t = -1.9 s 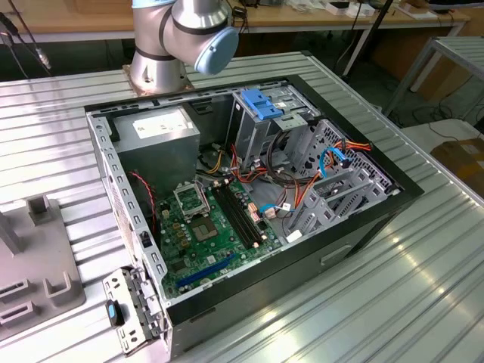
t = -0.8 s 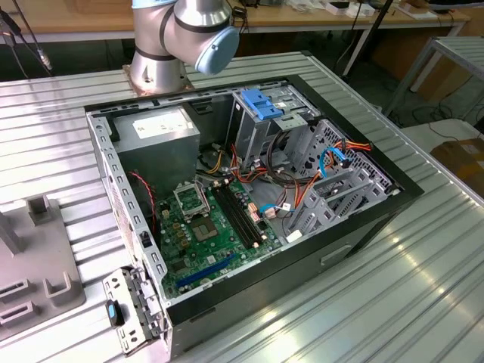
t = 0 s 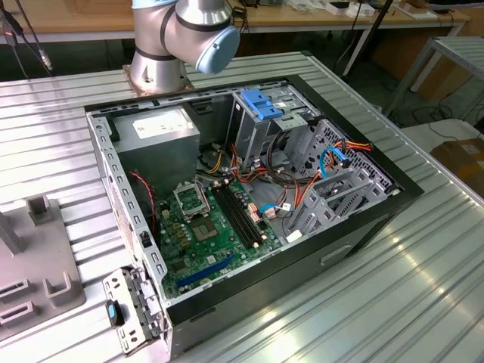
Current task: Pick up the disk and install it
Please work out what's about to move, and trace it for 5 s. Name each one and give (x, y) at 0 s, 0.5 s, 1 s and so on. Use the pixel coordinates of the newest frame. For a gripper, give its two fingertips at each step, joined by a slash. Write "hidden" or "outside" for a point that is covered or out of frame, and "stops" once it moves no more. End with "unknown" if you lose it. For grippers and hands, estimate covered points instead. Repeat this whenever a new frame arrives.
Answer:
hard disk in blue caddy: hidden hidden (5, 90) (16, 79) (27, 69) (39, 58) (50, 48) (73, 44) (99, 43) (128, 41) (160, 39)

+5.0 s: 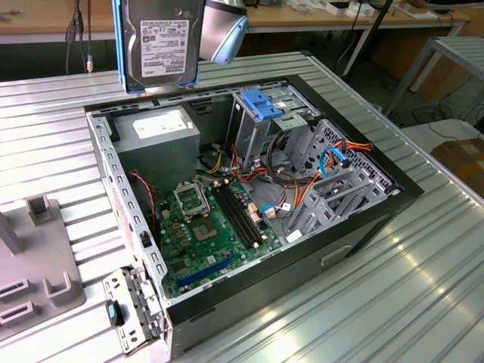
hard disk in blue caddy: (160, 39) (178, 38) (196, 37) (210, 36) (223, 35) (233, 34) (244, 33) (247, 34) (253, 37) (261, 44) (269, 50)
gripper: outside outside outside outside outside outside outside outside outside outside/(261, 7) (258, 4)/(270, 14)

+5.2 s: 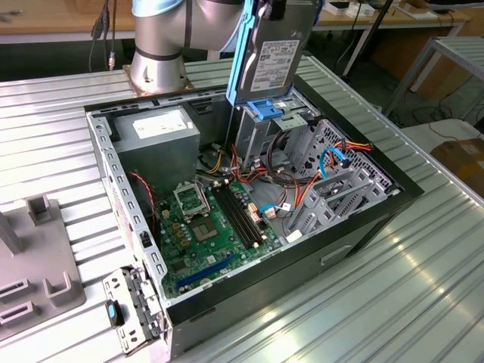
hard disk in blue caddy: (271, 52) (279, 59) (290, 67) (300, 76) (306, 82) (308, 84) (316, 85) (327, 85) (341, 100) (357, 121) (368, 128)
gripper: (260, 6)/(272, 16) (266, 11)/(279, 22) (282, 24)/(295, 36) (291, 32)/(306, 45) (297, 37)/(312, 50) (298, 38)/(313, 51) (301, 40)/(317, 53) (317, 39)/(333, 52) (337, 54)/(354, 68) (363, 77)/(382, 93) (373, 86)/(392, 102)

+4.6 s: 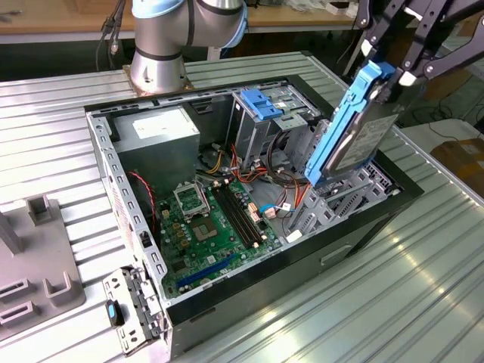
hard disk in blue caddy: (361, 126) (370, 129) (376, 131) (380, 131) (377, 130) (369, 131) (366, 138) (363, 142) (361, 145) stops
gripper: (364, 78)/(383, 95) (376, 87)/(395, 103) (384, 87)/(402, 103) (386, 89)/(404, 104) (387, 90)/(405, 104) (377, 91)/(393, 105) (372, 101)/(387, 115) (368, 107)/(383, 121) (366, 110)/(381, 124) stops

